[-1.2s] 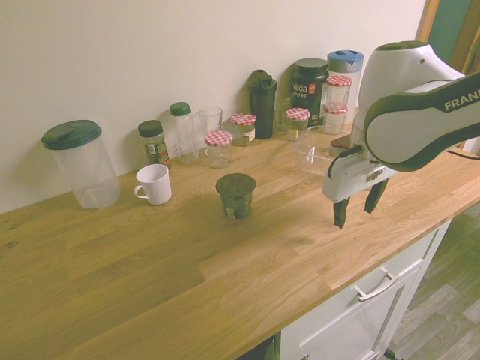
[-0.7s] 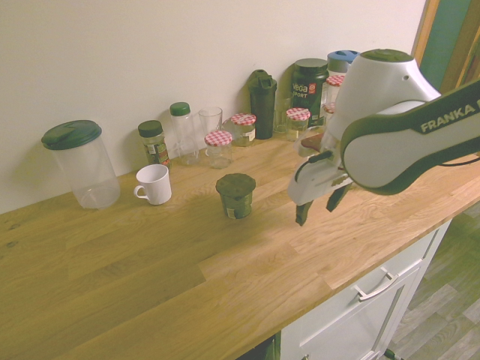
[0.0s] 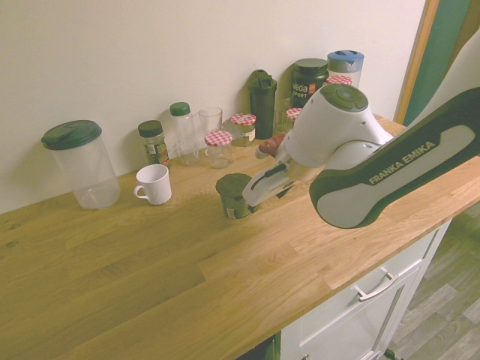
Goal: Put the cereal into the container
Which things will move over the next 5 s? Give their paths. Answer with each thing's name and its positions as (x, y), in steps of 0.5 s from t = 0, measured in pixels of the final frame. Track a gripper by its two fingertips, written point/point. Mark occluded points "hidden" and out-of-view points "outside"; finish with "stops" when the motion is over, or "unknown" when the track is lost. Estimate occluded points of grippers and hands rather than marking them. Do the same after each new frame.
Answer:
dark green cereal cup: (236, 196) (236, 196) (232, 196) (228, 196) (233, 181) (245, 153) (264, 125) (331, 108) (355, 115) (346, 117) (340, 112)
robot gripper: (252, 212)/(279, 197) (234, 209)/(261, 193) (222, 208)/(249, 191) (215, 205)/(241, 188) (220, 189)/(246, 173) (231, 162)/(258, 147) (249, 136)/(279, 122) (314, 117)/(347, 108) (338, 125)/(369, 121) (328, 124)/(358, 125) (322, 117)/(351, 121)

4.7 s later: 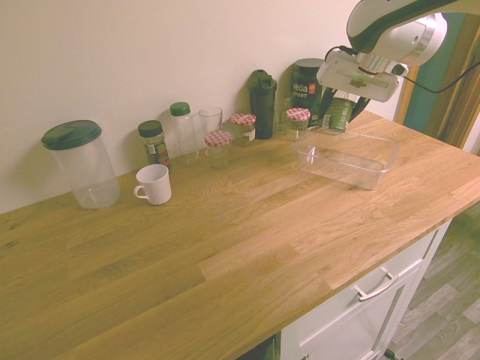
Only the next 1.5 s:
dark green cereal cup: (338, 113) (342, 111) (339, 120) (332, 155)
robot gripper: (319, 119)/(349, 122) (323, 115)/(353, 119) (325, 113)/(353, 120) (329, 110)/(357, 117)

